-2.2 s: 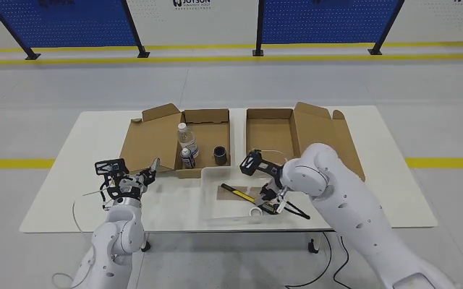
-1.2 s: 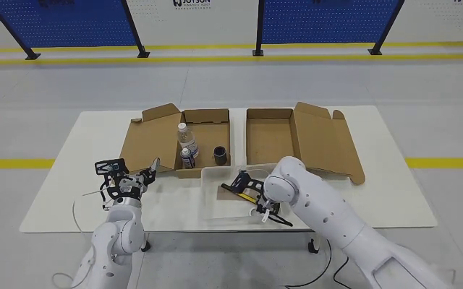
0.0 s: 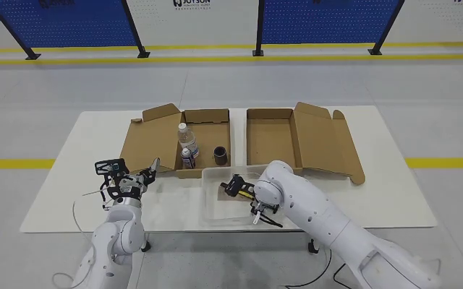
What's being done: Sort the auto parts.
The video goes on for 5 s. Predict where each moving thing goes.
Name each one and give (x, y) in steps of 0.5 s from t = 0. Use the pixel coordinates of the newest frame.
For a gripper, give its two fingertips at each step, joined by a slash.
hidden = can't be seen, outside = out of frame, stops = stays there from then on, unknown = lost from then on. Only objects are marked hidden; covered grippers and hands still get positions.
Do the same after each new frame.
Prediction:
white tape roll: (257, 212) (257, 213) (258, 213) (258, 213) (255, 212) (247, 205) (237, 194) (236, 185) (247, 167) (274, 148) (288, 148)
robot's right gripper: (254, 213)/(261, 203) (253, 215)/(261, 204) (257, 212)/(264, 201) (258, 214)/(265, 203) (258, 213)/(262, 207) (249, 200)/(250, 200) (233, 192)/(234, 192) (235, 184)/(235, 184) (249, 163)/(249, 163) (279, 141)/(280, 141) (295, 148)/(296, 147)

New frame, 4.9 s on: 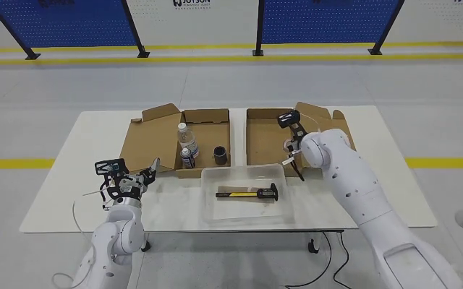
white tape roll: (289, 146) (288, 156) (289, 158) (289, 158) (289, 158) (289, 158) hidden (289, 158) stops
robot's right gripper: (294, 143)/(295, 143) (293, 154)/(294, 154) (289, 156)/(297, 153) (277, 142)/(290, 135) (257, 180)/(267, 167) (258, 200)/(268, 185) (260, 203)/(269, 183) (259, 203)/(265, 187) (255, 199)/(258, 192) (253, 202)/(256, 194) (251, 207)/(258, 195)

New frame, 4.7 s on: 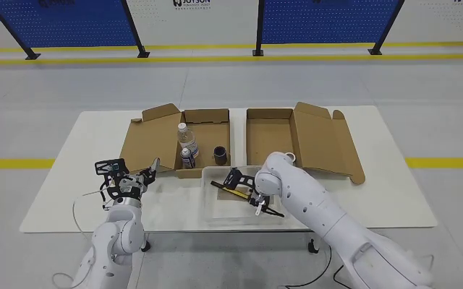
black and yellow caliper: (241, 194) (240, 195) (237, 192) (231, 185) (233, 174) (236, 164) (246, 150) (268, 133) (285, 127) (284, 133) (281, 138)
robot's right gripper: (251, 204)/(257, 193) (251, 207)/(259, 194) (249, 200)/(254, 193) (243, 197)/(248, 190) (241, 186)/(246, 181) (238, 179)/(240, 176) (243, 171)/(246, 168) (266, 150)/(272, 148) (284, 138)/(291, 139) (281, 147)/(288, 149) (278, 151)/(285, 152)

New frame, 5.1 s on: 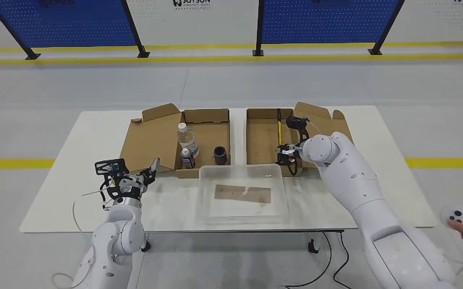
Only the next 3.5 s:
black and yellow caliper: (280, 139) (279, 139) (273, 148) stops
robot's right gripper: (278, 151)/(285, 152) (275, 152)/(285, 153) (270, 146)/(290, 149) (278, 120)/(305, 121) (300, 145)/(329, 143) (312, 165)/(341, 163) stops

